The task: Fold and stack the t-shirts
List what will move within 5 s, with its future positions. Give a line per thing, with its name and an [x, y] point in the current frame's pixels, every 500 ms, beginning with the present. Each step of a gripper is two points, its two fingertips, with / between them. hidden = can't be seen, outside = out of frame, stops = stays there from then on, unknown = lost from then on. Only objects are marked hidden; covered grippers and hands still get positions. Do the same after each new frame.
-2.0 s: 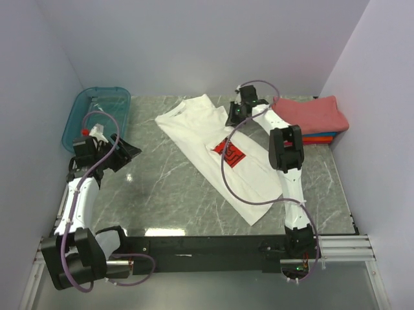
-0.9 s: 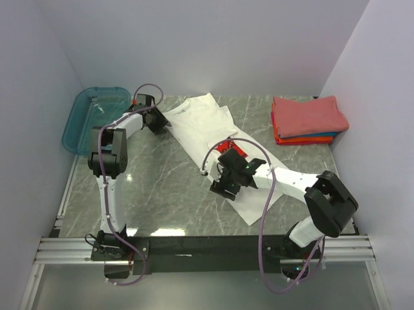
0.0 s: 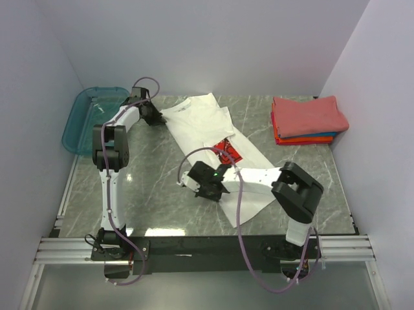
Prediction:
white t-shirt with red print: [219, 155] [208, 166] stops
robot's left gripper: [164, 123]/[165, 122] [150, 122]/[155, 117] [127, 103]/[139, 95] [131, 139]/[145, 135] [132, 143]/[146, 138] stops
robot's right gripper: [214, 196]/[214, 196] [181, 198]/[183, 189] [222, 126]/[229, 125] [223, 118]/[230, 120] [225, 118]/[232, 122] [226, 119]/[226, 119] [228, 117]/[228, 117] [221, 118]/[221, 118] [210, 114]/[210, 114] [187, 133]/[192, 130] [200, 134]/[205, 131]

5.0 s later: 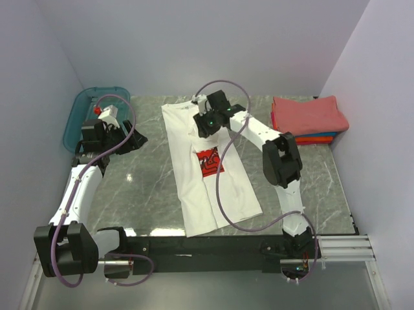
robot's right gripper: [200, 136]/[205, 133] [215, 123]/[217, 123] [216, 137]/[216, 137] [216, 140]/[216, 140] [218, 140]/[218, 140] [213, 148]/[213, 148] [208, 151]/[211, 149] [196, 125]/[203, 118] [189, 133]/[197, 127] [188, 135]/[195, 130] [188, 130]/[191, 128]

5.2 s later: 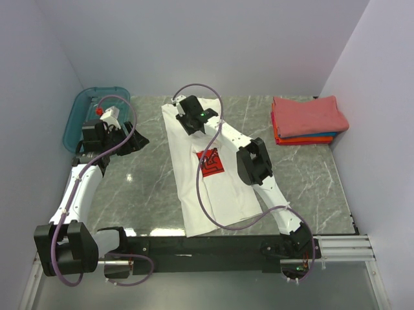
robot's left gripper: [135, 144]/[148, 141] [135, 144]/[148, 141] [135, 144]/[148, 141] [135, 144]/[148, 141] [135, 144]/[148, 141] [135, 144]/[148, 141] [135, 144]/[148, 141] [135, 144]/[148, 141] [135, 144]/[148, 140] [168, 152]/[182, 155] [200, 205]/[205, 223]
robot's right gripper: [188, 131]/[191, 128] [190, 132]/[193, 130] [192, 133]/[192, 133] [197, 126]/[197, 126] [211, 114]/[211, 114] [223, 111]/[223, 111] [220, 117]/[220, 117] [201, 128]/[201, 128] [202, 138]/[207, 132] [246, 188]/[245, 174] [254, 210]/[250, 197]

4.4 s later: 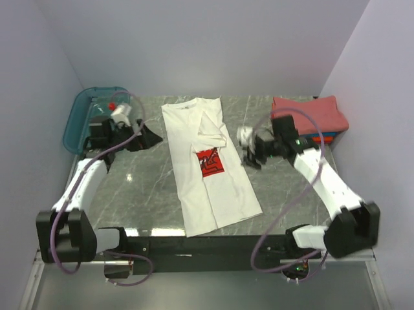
white t-shirt with red print: [208, 166] [208, 166] [208, 166] [208, 166] [208, 166] [208, 166] [208, 165] [206, 163] [203, 153] [202, 144] [202, 142]
robot's left gripper: [149, 141]/[163, 140] [198, 195]/[205, 213] [199, 223]/[200, 239] [200, 225]/[200, 237] [200, 219]/[201, 233] [202, 221]/[203, 232] [200, 226]/[200, 226] [199, 223]/[199, 223] [189, 183]/[189, 183] [183, 155]/[183, 155] [184, 147]/[184, 147]
robot's right gripper: [240, 164]/[242, 151] [254, 210]/[250, 196] [253, 210]/[250, 197] [253, 211]/[249, 198] [253, 212]/[249, 199] [254, 214]/[250, 202] [254, 221]/[249, 210] [245, 210]/[245, 210] [235, 174]/[235, 174] [226, 149]/[226, 149] [226, 144]/[226, 144]

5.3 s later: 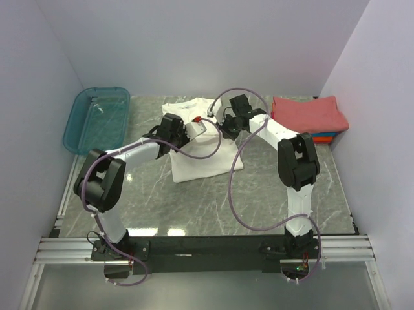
robot's left gripper: [182, 140]/[182, 140] [181, 140]/[181, 140] [181, 137]/[181, 137] [181, 136]/[181, 136] [173, 120]/[184, 134] [161, 109]/[176, 122] [177, 169]/[181, 183] [178, 170]/[179, 174] [177, 171]/[178, 173] [178, 172]/[178, 173] [183, 179]/[183, 179]
robot's right gripper: [224, 137]/[224, 137] [223, 136]/[223, 136] [223, 132]/[223, 132] [223, 131]/[223, 131] [223, 123]/[229, 117] [242, 146]/[245, 134] [236, 171]/[234, 158] [233, 175]/[230, 161] [232, 171]/[229, 160] [230, 163]/[230, 161] [235, 169]/[235, 169]

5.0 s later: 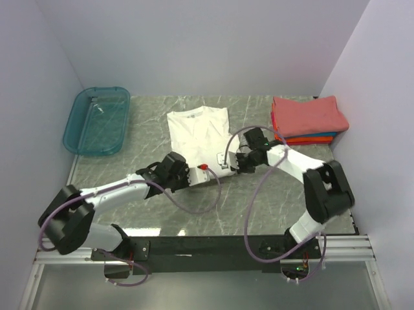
white t-shirt with red print: [202, 147] [212, 167] [213, 157] [212, 148] [208, 139] [206, 134] [206, 136] [205, 142] [207, 153] [210, 156] [212, 145]
robot's left gripper: [184, 180]/[184, 180] [192, 205]/[192, 205] [184, 150]/[184, 150] [181, 136]/[181, 136] [177, 124]/[177, 124] [175, 122]/[175, 122] [174, 122]/[174, 122] [190, 160]/[190, 160] [192, 189]/[192, 189] [192, 191]/[192, 191] [180, 133]/[180, 133]
robot's right gripper: [237, 171]/[237, 171] [247, 192]/[247, 192] [235, 142]/[235, 142] [233, 130]/[233, 130] [231, 120]/[231, 120] [226, 119]/[226, 119] [229, 120]/[229, 120] [238, 156]/[238, 156] [245, 179]/[245, 179] [247, 181]/[247, 181] [230, 125]/[230, 125]

